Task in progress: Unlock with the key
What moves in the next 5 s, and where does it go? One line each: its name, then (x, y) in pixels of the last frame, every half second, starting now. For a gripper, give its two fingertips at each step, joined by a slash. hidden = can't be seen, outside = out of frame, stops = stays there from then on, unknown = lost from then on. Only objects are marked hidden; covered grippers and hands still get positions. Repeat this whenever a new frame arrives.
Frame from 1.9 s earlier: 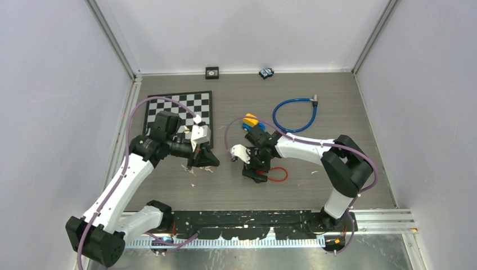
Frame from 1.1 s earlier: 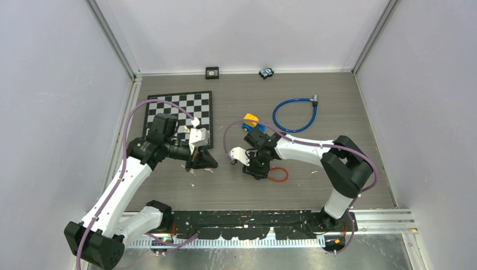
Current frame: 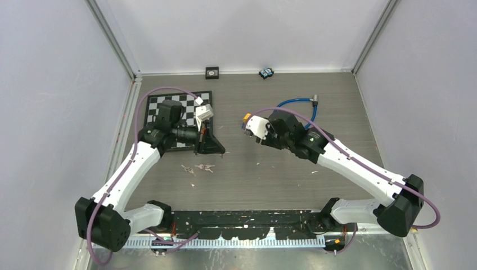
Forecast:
red cable padlock: hidden hidden hidden (259, 128) (254, 138) (252, 142) (250, 144) (249, 146) (249, 149) (249, 151) (250, 153)
small silver key: (223, 154) (222, 154) (221, 148) hidden (213, 157) (219, 157) (220, 158) (222, 158) (222, 161) (221, 165) (220, 168)
robot's left gripper: (225, 149)/(225, 150) (225, 150)/(225, 150) (223, 143)/(223, 143) (218, 145)/(218, 146) (215, 151)/(216, 151) (222, 150)/(222, 150) (223, 153)/(223, 153) (225, 151)/(225, 152) (225, 154)/(225, 155) (223, 163)/(223, 164) (222, 167)/(222, 167)
robot's right gripper: (271, 137)/(274, 129) (283, 123)/(285, 114) (266, 117)/(268, 107) (239, 133)/(239, 123) (239, 147)/(239, 137) (238, 149)/(238, 140) (237, 151)/(237, 143) (236, 154)/(236, 146) (236, 157)/(236, 149) (239, 162)/(238, 155) (239, 163)/(239, 156)

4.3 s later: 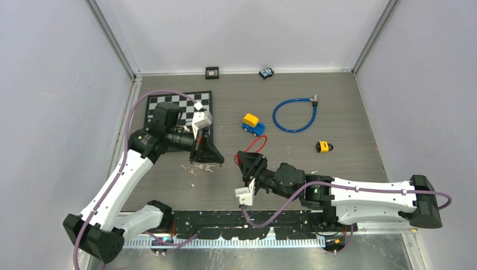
red cable padlock: (249, 151) (250, 152) (250, 154) (250, 153) (249, 152) (260, 148) (278, 144) (265, 159) (248, 176) (244, 181) (244, 185)
robot's left gripper: (224, 159)/(224, 160) (223, 167)/(222, 167) (222, 167)/(222, 167) (222, 166)/(222, 166) (223, 157)/(223, 158) (215, 151)/(215, 151) (212, 153)/(212, 153) (212, 150)/(212, 150) (219, 151)/(219, 152) (215, 177)/(215, 178) (215, 181)/(214, 182)
robot's right gripper: (238, 160)/(237, 153) (239, 163)/(239, 156) (239, 163)/(239, 156) (240, 163)/(240, 155) (237, 161)/(238, 152) (243, 134)/(246, 125) (260, 137)/(263, 129) (263, 148)/(264, 142) (238, 175)/(235, 172) (231, 182)/(227, 178) (233, 190)/(229, 186)

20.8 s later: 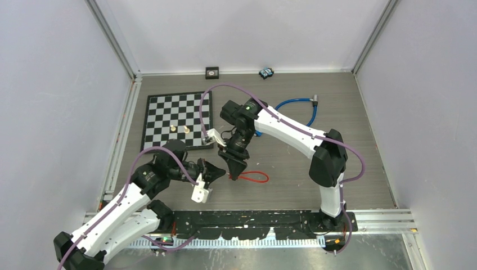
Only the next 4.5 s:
robot's left gripper: (226, 172)/(226, 173) (226, 174)/(226, 175) (226, 174)/(226, 174) (228, 173)/(228, 174) (229, 172)/(229, 172) (229, 170)/(229, 171) (229, 160)/(226, 175) (224, 161)/(221, 178) (228, 158)/(227, 170) (230, 159)/(229, 166)
robot's right gripper: (233, 179)/(232, 174) (232, 181)/(232, 176) (231, 180)/(232, 176) (233, 179)/(233, 175) (233, 178)/(233, 173) (232, 175)/(232, 171) (232, 176)/(231, 171) (236, 174)/(236, 168) stops

